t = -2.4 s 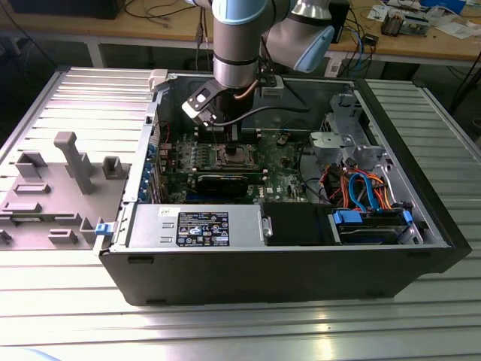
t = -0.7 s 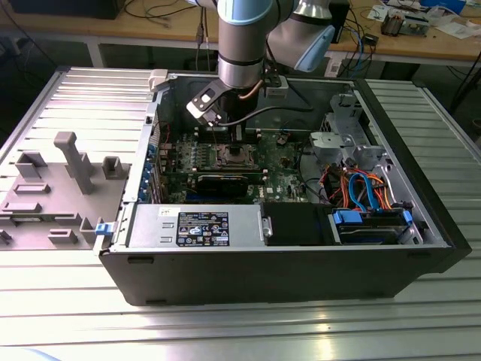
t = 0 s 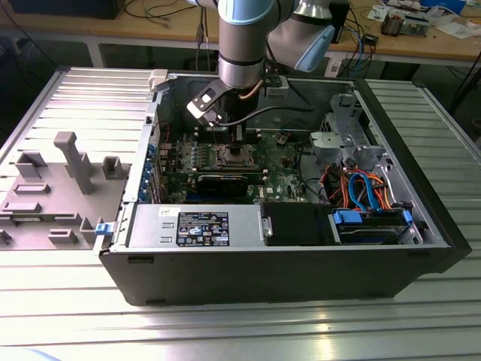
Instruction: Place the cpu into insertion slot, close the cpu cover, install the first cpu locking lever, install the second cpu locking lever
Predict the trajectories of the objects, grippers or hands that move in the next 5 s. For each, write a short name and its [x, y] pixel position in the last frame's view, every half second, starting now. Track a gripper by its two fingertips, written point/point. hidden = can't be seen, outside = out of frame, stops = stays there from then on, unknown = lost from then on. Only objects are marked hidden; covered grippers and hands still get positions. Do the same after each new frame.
gripper: [234, 152]/[234, 152] [235, 151]/[234, 151] [235, 148]/[235, 148] [235, 146]/[235, 146] [235, 145]/[235, 145] stops

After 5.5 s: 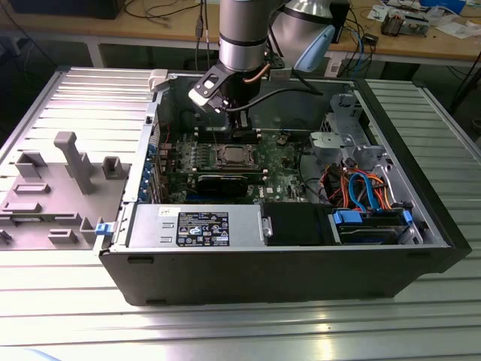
gripper: [235, 142]/[235, 141] [235, 142]/[235, 141] [235, 142]/[235, 141] [235, 139]/[235, 139] [236, 135]/[236, 135] stops

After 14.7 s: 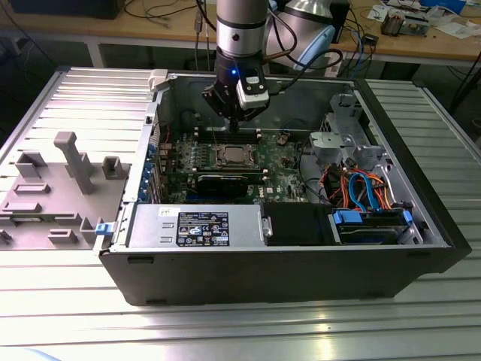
gripper: [234, 132]/[234, 132] [234, 132]/[234, 132] [234, 133]/[233, 133] [232, 133]/[232, 133] [229, 133]/[228, 133] [228, 133]/[228, 133] [218, 133]/[218, 133] [213, 133]/[213, 133] [207, 133]/[206, 133] stops

